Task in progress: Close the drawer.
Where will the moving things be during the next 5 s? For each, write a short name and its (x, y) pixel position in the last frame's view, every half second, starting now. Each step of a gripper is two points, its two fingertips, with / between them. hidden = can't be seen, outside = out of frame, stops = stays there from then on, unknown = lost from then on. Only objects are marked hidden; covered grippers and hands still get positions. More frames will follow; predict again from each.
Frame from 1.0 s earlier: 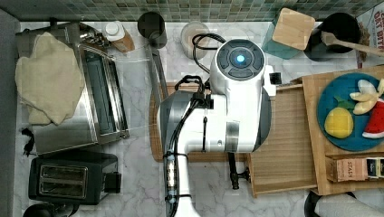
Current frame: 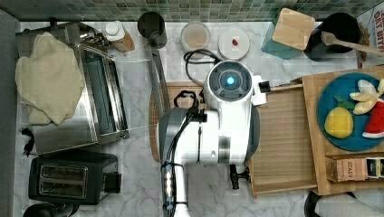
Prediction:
wooden drawer with black handle: (277, 140) (277, 140) (277, 140) (277, 140) (277, 140) (278, 139) (284, 138) (312, 134) (335, 131) stops
gripper: (223, 111)/(218, 108) (214, 117)/(208, 116) (215, 123)/(210, 122) (212, 130)/(207, 130) (216, 134)/(211, 134) (225, 142)/(220, 142) (233, 141)/(228, 142) (259, 136)/(254, 137) (287, 132)/(282, 132) stops

